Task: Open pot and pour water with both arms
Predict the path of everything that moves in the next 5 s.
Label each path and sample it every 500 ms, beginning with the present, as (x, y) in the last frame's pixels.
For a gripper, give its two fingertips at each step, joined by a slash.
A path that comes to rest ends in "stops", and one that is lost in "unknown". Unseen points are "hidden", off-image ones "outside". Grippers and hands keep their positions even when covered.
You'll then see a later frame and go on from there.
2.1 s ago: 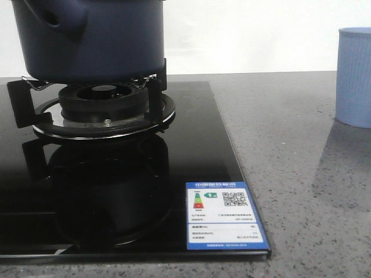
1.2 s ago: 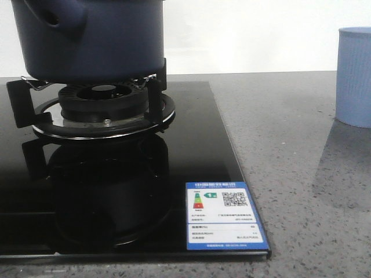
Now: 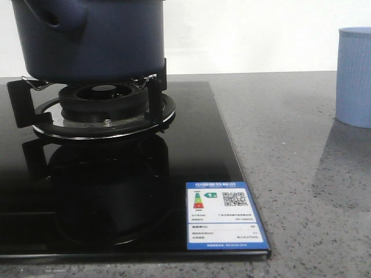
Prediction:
light blue ribbed cup: (361, 78) (361, 78) (361, 78) (361, 78) (361, 78) (359, 76) (355, 74) (333, 64) (279, 6) hidden hidden
right gripper: outside outside outside (370, 79)/(370, 69) (347, 89)/(370, 77) (334, 92)/(370, 80) (326, 86)/(366, 77) (305, 82)/(345, 72) (255, 17)/(293, 12) outside outside

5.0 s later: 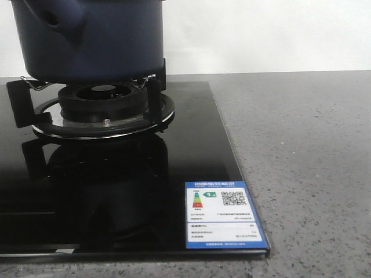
light blue ribbed cup: hidden hidden hidden hidden hidden hidden hidden hidden (353, 20) (349, 40) (345, 66)
right gripper: outside outside outside outside outside outside outside outside (332, 30)/(361, 25) (328, 53)/(356, 47) (322, 80)/(351, 73)

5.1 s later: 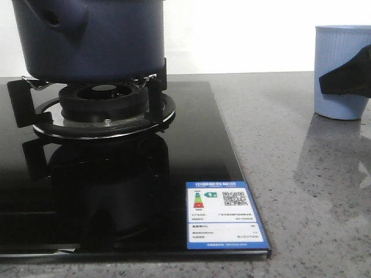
right gripper: (321, 85)/(350, 78) (321, 87)/(350, 79) (320, 88)/(353, 79) (321, 91)/(360, 78) (326, 92)/(366, 79) outside outside outside outside outside outside

